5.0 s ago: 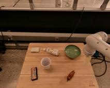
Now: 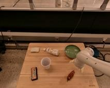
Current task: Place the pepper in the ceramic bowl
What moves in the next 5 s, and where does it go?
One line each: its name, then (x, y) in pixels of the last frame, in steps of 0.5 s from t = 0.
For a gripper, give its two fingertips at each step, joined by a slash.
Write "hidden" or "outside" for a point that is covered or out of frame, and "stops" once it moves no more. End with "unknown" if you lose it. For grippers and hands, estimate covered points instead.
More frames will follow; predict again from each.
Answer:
robot's right gripper: (80, 72)/(70, 63) (80, 73)/(69, 64) (79, 73)/(68, 66) (79, 73)/(68, 66) (79, 74)/(67, 67) (78, 74)/(67, 68) (78, 75)/(67, 68) stops

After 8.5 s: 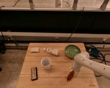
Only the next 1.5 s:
dark red pepper: (71, 76) (74, 76) (77, 76) (80, 76)
robot's right gripper: (76, 75)/(70, 72) (74, 73)/(73, 73) (80, 73)/(79, 72) (84, 72)/(83, 72)

